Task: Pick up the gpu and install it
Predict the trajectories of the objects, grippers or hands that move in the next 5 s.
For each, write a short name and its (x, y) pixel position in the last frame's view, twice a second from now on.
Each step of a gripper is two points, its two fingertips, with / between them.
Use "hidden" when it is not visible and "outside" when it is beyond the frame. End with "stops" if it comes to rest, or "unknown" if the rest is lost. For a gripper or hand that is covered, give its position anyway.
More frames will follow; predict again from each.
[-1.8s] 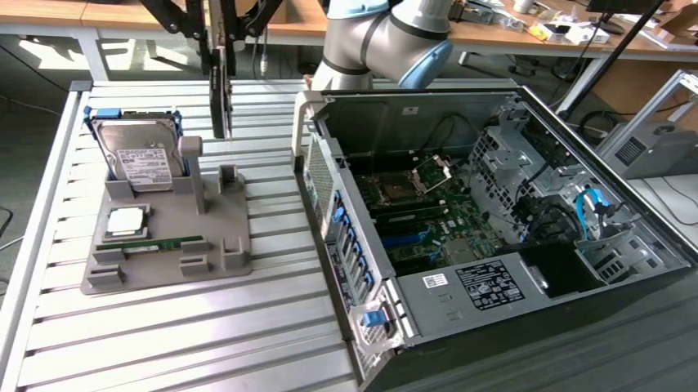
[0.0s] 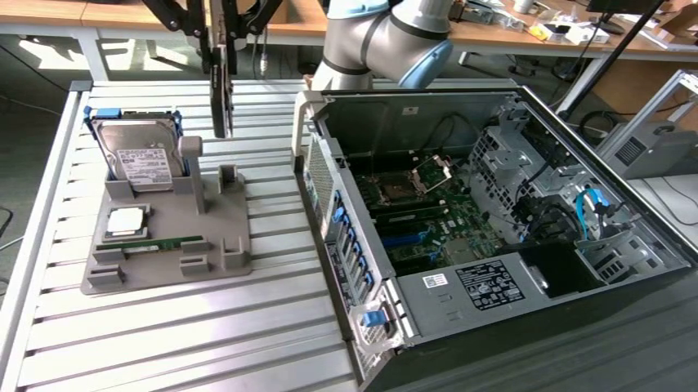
graphics card: (220, 86) (229, 88) (238, 91) (248, 94) (258, 96) (268, 99) (278, 101) (287, 103) (296, 104) (304, 105) (312, 106)
gripper: (230, 68)/(212, 67) (233, 72)/(215, 71) (246, 74)/(228, 74) (258, 76)/(240, 76) (263, 80)/(246, 80) (274, 83)/(257, 83) (286, 85)/(269, 85) (293, 87)/(276, 86) (301, 88)/(284, 88) (309, 90)/(293, 89) (317, 90)/(301, 90)

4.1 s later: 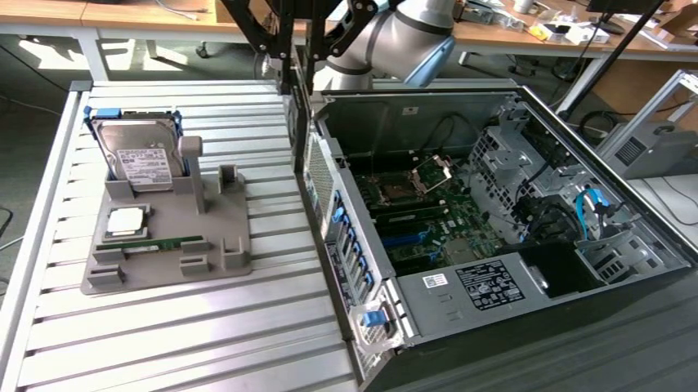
graphics card: (298, 105) (306, 105) (313, 106) (321, 107) (327, 107) (335, 108) (344, 109) (353, 111) (361, 112) (368, 113) (376, 114)
gripper: (302, 88)/(286, 88) (311, 90)/(295, 89) (318, 91)/(302, 90) (326, 91)/(310, 91) (332, 92)/(316, 92) (338, 93)/(323, 92) (348, 94)/(332, 93) (356, 94)/(341, 94) (365, 95)/(350, 95) (372, 97)/(357, 97) (379, 99)/(365, 99)

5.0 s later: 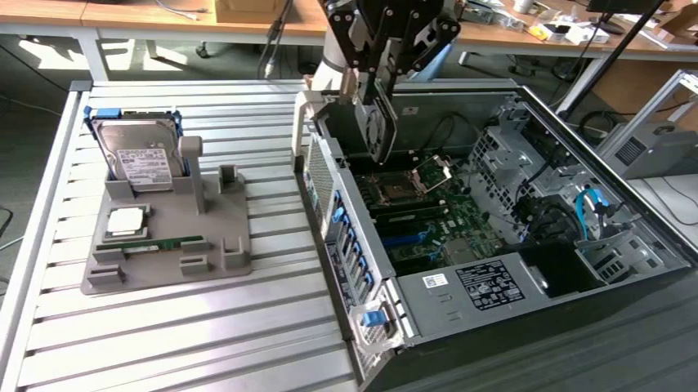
graphics card: (376, 114) (386, 116) (396, 117) (405, 119) (414, 120) (422, 121) (428, 122) (435, 123) (438, 125) (440, 128) (441, 130)
gripper: (379, 99)/(365, 99) (390, 102)/(376, 101) (400, 104)/(386, 103) (409, 105)/(396, 105) (419, 107)/(405, 106) (427, 108)/(414, 108) (435, 109)/(422, 108) (441, 110)/(428, 109) (444, 111)/(432, 111) (446, 114)/(433, 114) (447, 117)/(435, 117)

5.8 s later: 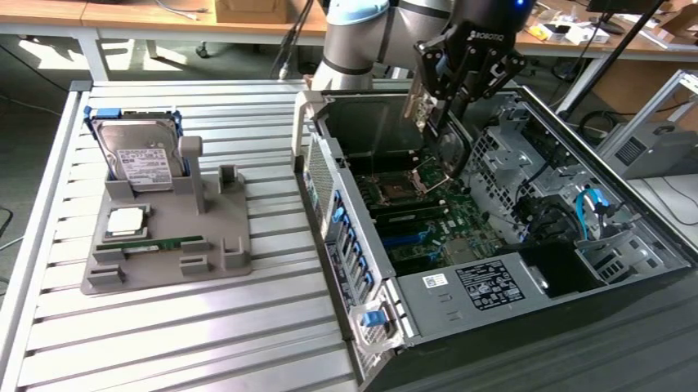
gripper: (450, 123)/(438, 123) (451, 126)/(439, 126) (452, 129)/(440, 129) (452, 131)/(441, 131) (454, 136)/(442, 136) (451, 132)/(440, 132) (450, 132)/(439, 133) (449, 133)/(439, 134) (454, 133)/(444, 134) (458, 134)/(448, 135) (461, 136)/(451, 137)

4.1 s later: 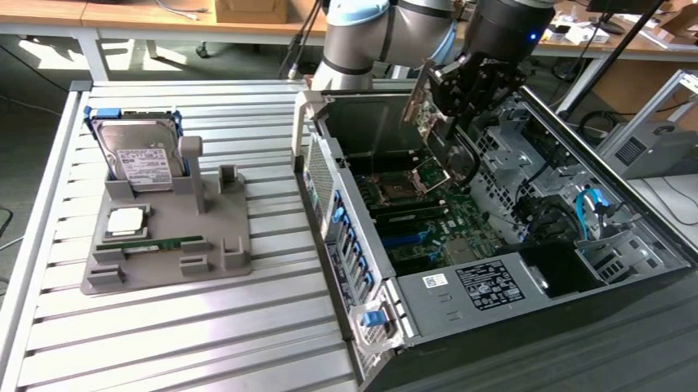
graphics card: (447, 140) (450, 142) (453, 143) (455, 143) (457, 144) (458, 145) (460, 146) (462, 148) (464, 150) stops
gripper: (455, 133)/(445, 134) (459, 134)/(449, 135) (461, 136)/(451, 137) (463, 137)/(453, 139) (465, 139)/(455, 140) (467, 141)/(458, 142) (470, 142)/(460, 144) (473, 145)/(463, 146) (474, 147)/(465, 148) stops

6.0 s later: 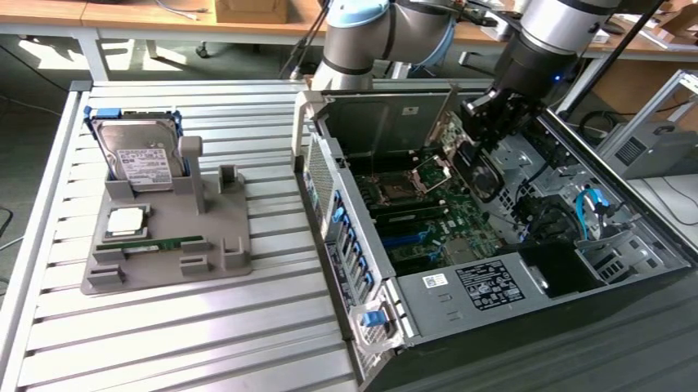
graphics card: (471, 157) (471, 159) (470, 161) (469, 163) (468, 165) (466, 167) (465, 169) (464, 171) stops
gripper: (480, 154)/(471, 155) (481, 155)/(472, 157) (480, 157)/(472, 158) (479, 159)/(470, 161) (477, 162)/(469, 164) (476, 164)/(468, 166) (475, 166)/(467, 168) (474, 168)/(466, 170) stops

